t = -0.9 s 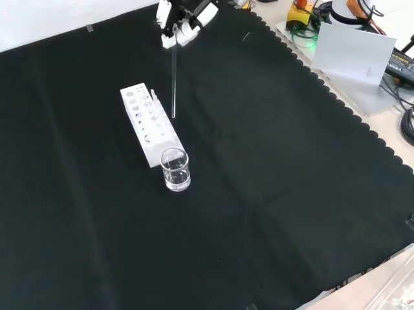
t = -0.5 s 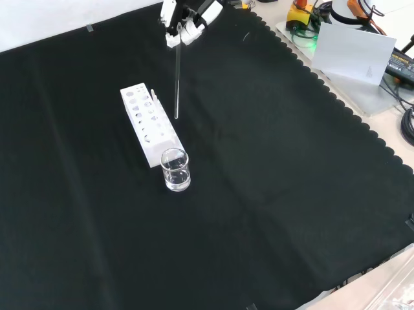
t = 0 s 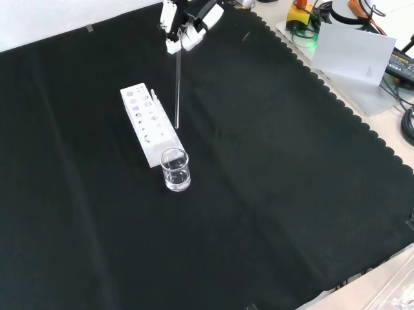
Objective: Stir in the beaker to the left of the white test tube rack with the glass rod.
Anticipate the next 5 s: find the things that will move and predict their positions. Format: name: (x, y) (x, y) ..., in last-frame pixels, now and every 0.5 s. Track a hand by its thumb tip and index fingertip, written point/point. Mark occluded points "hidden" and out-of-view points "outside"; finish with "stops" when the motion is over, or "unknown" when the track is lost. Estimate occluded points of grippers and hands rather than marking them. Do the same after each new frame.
glass rod: (178, 79) (182, 94) (178, 104) (168, 111) (159, 118) (168, 125) (179, 136) (175, 134) (171, 133) (168, 133) (169, 142)
white robot hand: (184, 44)/(175, 42) (188, 59)/(178, 58) (182, 70)/(173, 69) (171, 78)/(162, 77) (160, 86)/(151, 85) (168, 96)/(159, 96) (179, 108)/(170, 110) (175, 106)/(166, 107) (171, 103)/(162, 104) (168, 103)/(159, 104) (169, 112)/(160, 114)

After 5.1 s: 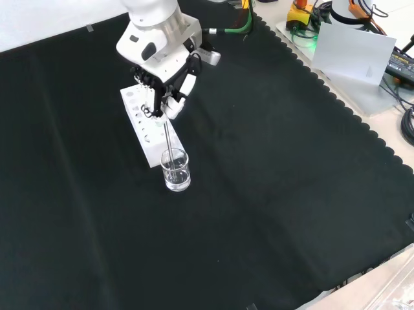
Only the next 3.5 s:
glass rod: (169, 143) (161, 147) (165, 136) (171, 144) (168, 147) (167, 141) (176, 141) (179, 148)
white robot hand: (169, 114)/(160, 116) (157, 119)/(148, 121) (163, 106)/(154, 107) (170, 116)/(161, 118) (167, 121)/(158, 123) (166, 115)/(157, 117) (176, 114)/(167, 116) (181, 123)/(173, 125)

